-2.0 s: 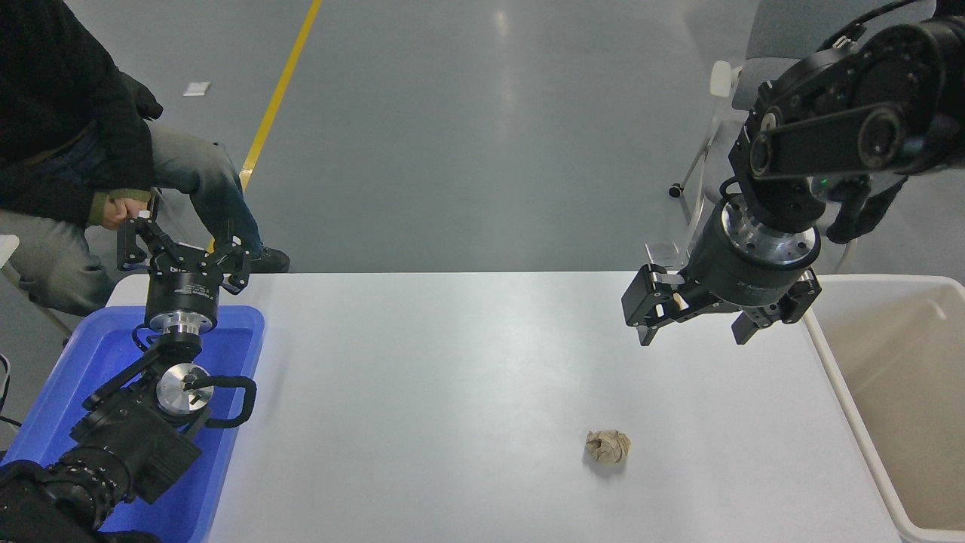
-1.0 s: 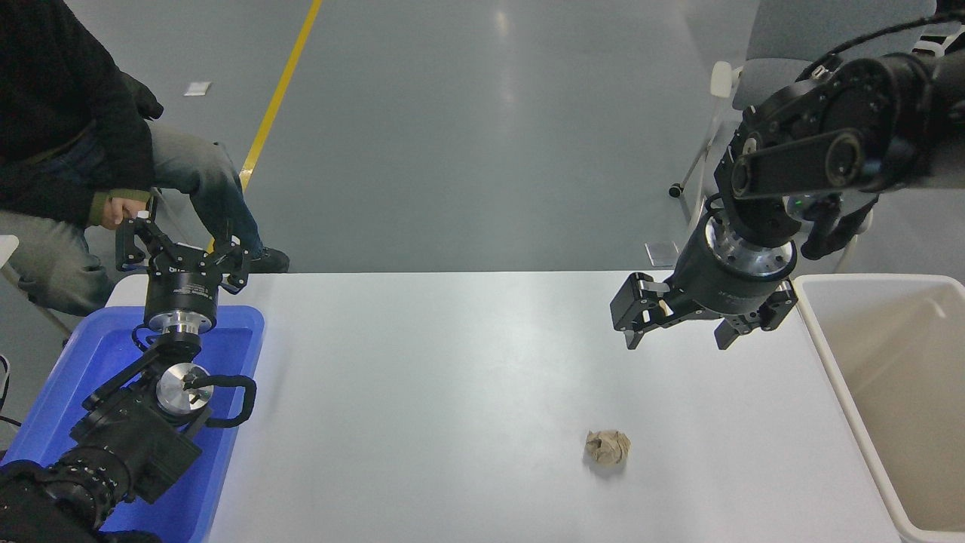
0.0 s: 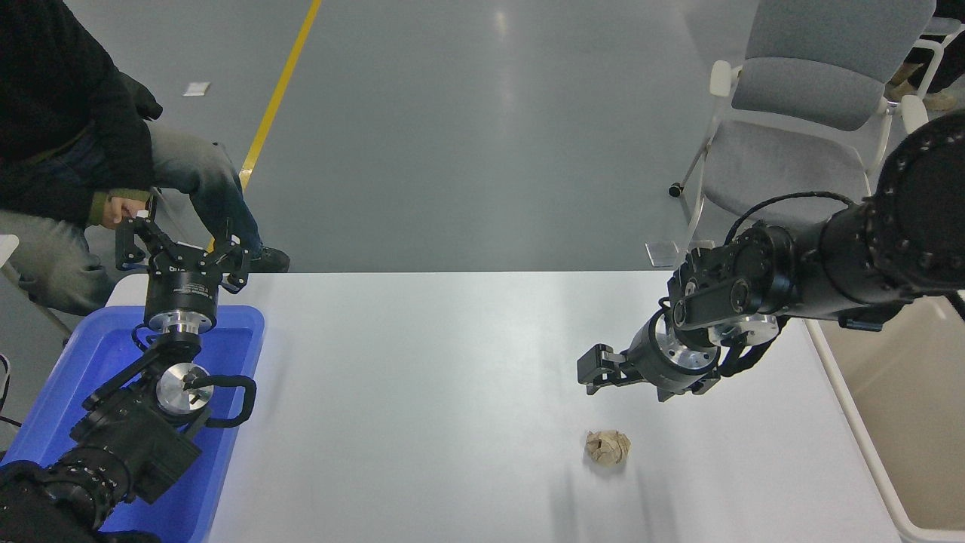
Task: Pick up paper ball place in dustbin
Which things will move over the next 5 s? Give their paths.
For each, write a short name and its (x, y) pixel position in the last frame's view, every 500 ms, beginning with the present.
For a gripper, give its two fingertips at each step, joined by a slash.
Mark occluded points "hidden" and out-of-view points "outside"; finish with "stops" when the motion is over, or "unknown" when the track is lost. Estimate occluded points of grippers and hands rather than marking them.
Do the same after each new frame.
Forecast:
crumpled brown paper ball: (608, 448) (608, 448) (608, 448) (608, 448) (608, 448) (608, 448) (610, 446) (614, 442) (616, 437) (629, 412) (687, 322)
robot's right gripper: (595, 385)/(660, 392) (573, 398)/(634, 408) (578, 410)/(638, 418) (585, 424)/(644, 430) (589, 432)/(647, 438) (590, 435)/(648, 442) (591, 437)/(646, 444) (613, 439)/(617, 440) (614, 439)/(614, 439) (627, 420)/(627, 420) (680, 312)/(680, 312)

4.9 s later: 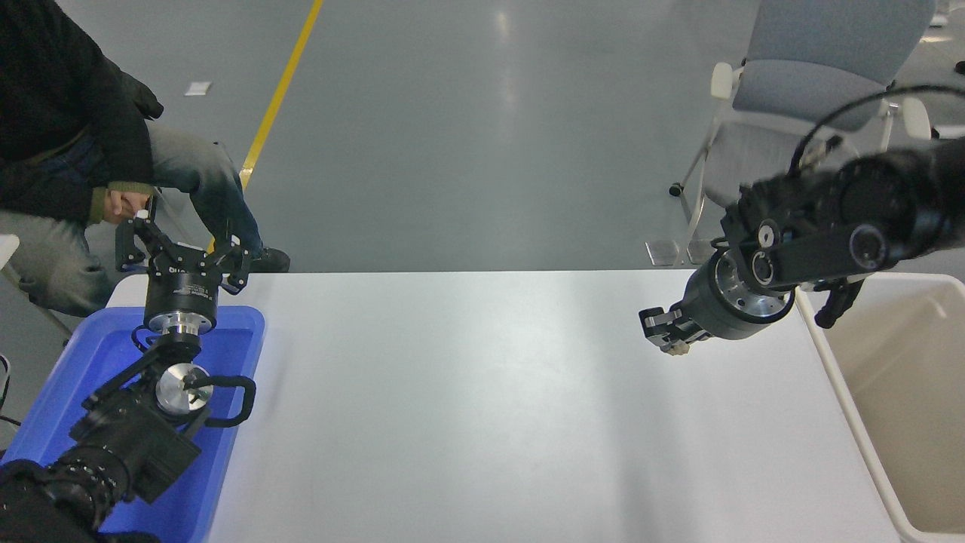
crumpled brown paper ball: (674, 341) (729, 261) (823, 153) (924, 54) hidden hidden hidden hidden hidden hidden hidden
robot's right gripper: (674, 333)/(674, 333) (705, 268)/(705, 268) (835, 113)/(835, 113) outside outside (948, 344)/(948, 344) (941, 394)/(941, 394) outside/(936, 429) outside/(938, 430) outside/(933, 413) (914, 284)/(882, 337)

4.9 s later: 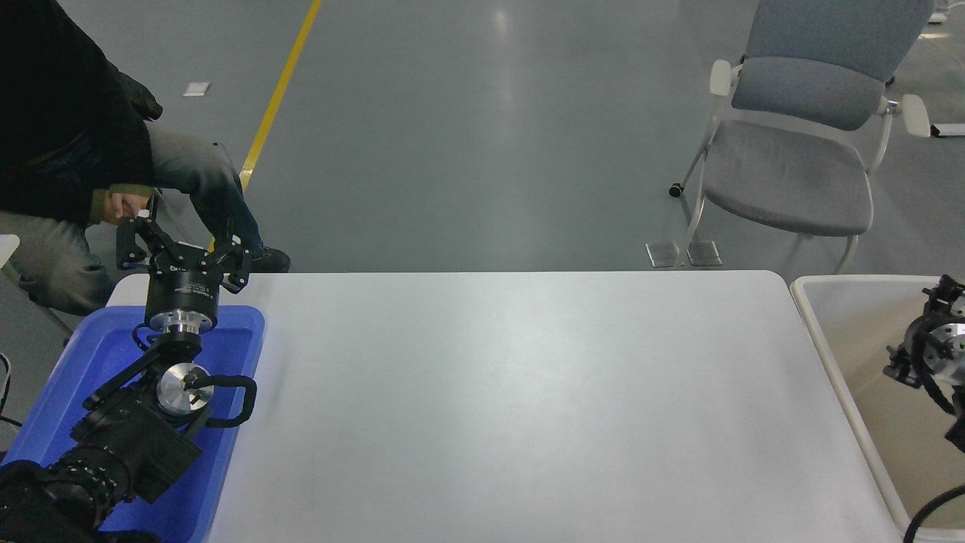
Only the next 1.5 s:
robot's right gripper: (932, 298)/(897, 350) (799, 238)/(768, 290) (707, 211)/(664, 257) (726, 220)/(676, 259)

